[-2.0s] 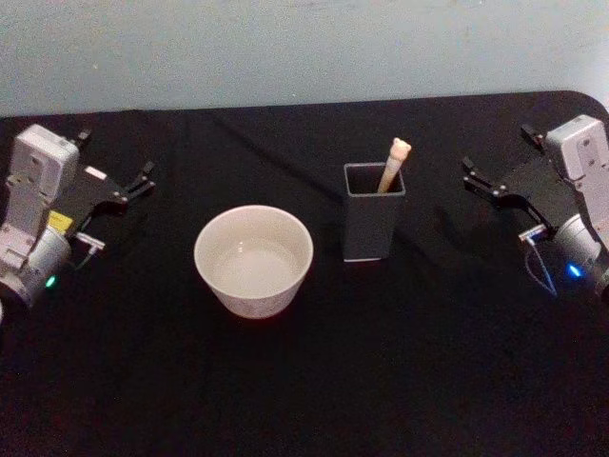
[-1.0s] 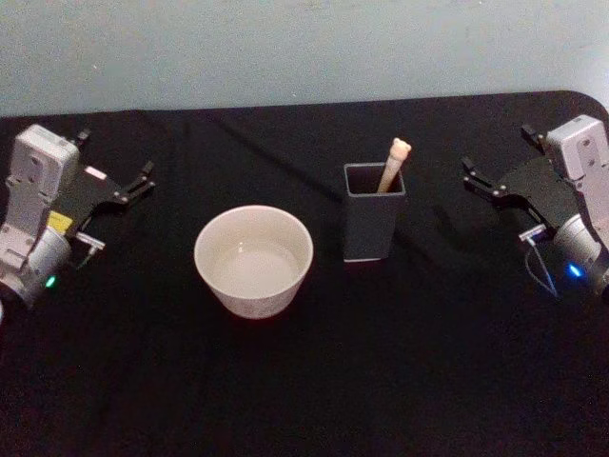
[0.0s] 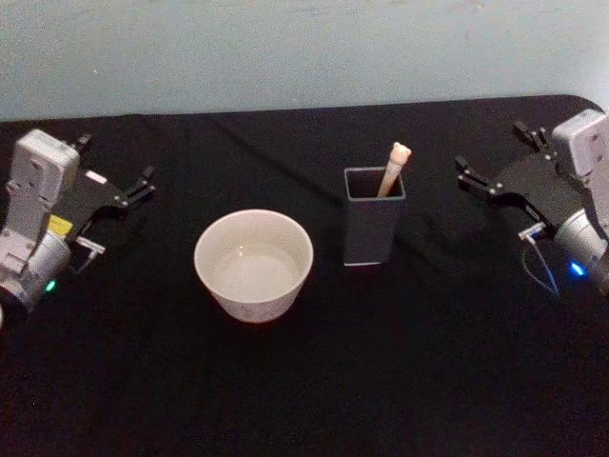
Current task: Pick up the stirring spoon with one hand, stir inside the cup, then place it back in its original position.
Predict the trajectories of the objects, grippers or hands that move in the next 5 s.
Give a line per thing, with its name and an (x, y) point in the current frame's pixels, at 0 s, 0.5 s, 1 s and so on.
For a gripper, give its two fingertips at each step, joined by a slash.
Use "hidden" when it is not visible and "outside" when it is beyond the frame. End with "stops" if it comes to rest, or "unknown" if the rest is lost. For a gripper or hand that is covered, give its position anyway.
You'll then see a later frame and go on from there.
metal spoon with cream handle: (383, 189) (383, 189) (383, 189) (383, 189) (383, 189) (383, 189) (385, 187) (384, 184) (378, 160) (372, 110) (345, 101)
robot's right gripper: (462, 155)/(517, 123) (434, 145)/(485, 108) (397, 168)/(438, 133) (378, 166)/(416, 135) (373, 165)/(410, 134) (376, 161)/(407, 136) (386, 154)/(400, 143) (390, 153)/(398, 146) (381, 124)/(390, 116) (386, 65)/(395, 54) (359, 48)/(368, 36)

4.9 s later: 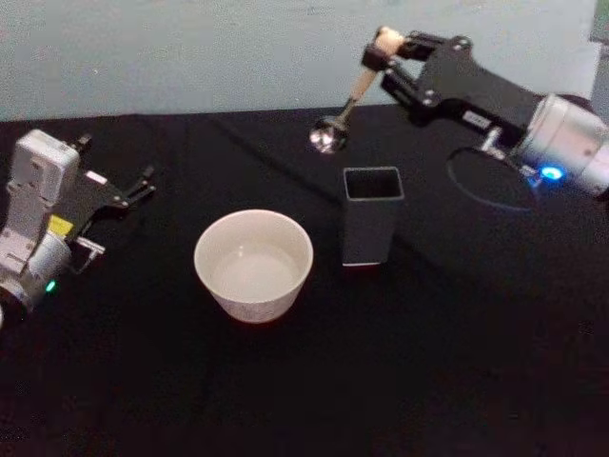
metal spoon with cream handle: (356, 91) (301, 141) (281, 170) (269, 193) (258, 216) (267, 214) (280, 226) (270, 227) (254, 225) (262, 220) (271, 229)
robot's right gripper: (376, 41)/(384, 29) (304, 89)/(312, 76) (267, 161)/(273, 147) (252, 186)/(258, 173) (248, 190)/(254, 177) (255, 188)/(260, 174) (276, 193)/(281, 178) (257, 223)/(262, 208) (232, 209)/(238, 195) (250, 186)/(256, 173) (267, 194)/(273, 180)

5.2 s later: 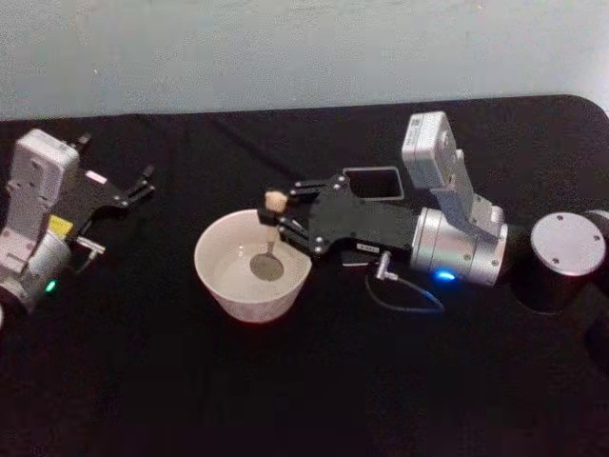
metal spoon with cream handle: (271, 237) (261, 227) (251, 216) (275, 216) (268, 241) (245, 241) (252, 220) (268, 206) (285, 172) (332, 121) (383, 115)
robot's right gripper: (262, 204)/(268, 190) (236, 210)/(241, 195) (240, 184)/(247, 171) (265, 187)/(271, 174) (259, 211)/(265, 197) (235, 211)/(241, 197) (239, 186)/(246, 173) (258, 181)/(265, 168) (275, 135)/(283, 122) (335, 65)/(343, 51) (399, 71)/(407, 57)

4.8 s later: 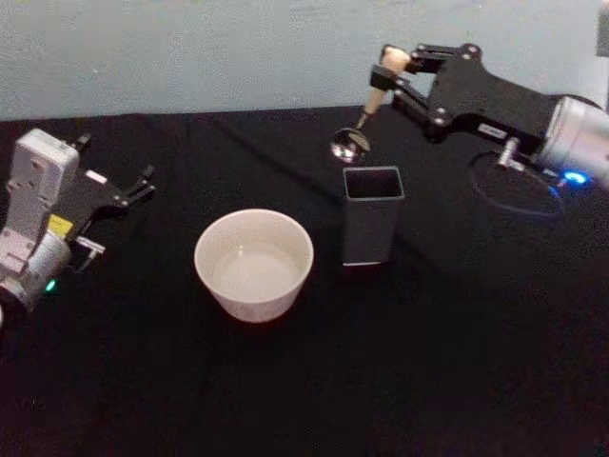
metal spoon with cream handle: (371, 106) (402, 129) (384, 149) (373, 177) (368, 189) (367, 193) (373, 188) (377, 188) (382, 191) stops
robot's right gripper: (376, 62)/(384, 48) (407, 89)/(414, 74) (384, 115)/(391, 101) (367, 148)/(373, 135) (361, 163)/(368, 151) (360, 163)/(368, 148) (352, 175)/(373, 135) (349, 182)/(378, 130) (361, 118)/(400, 69) (410, 58)/(467, 33) (421, 103)/(479, 94)

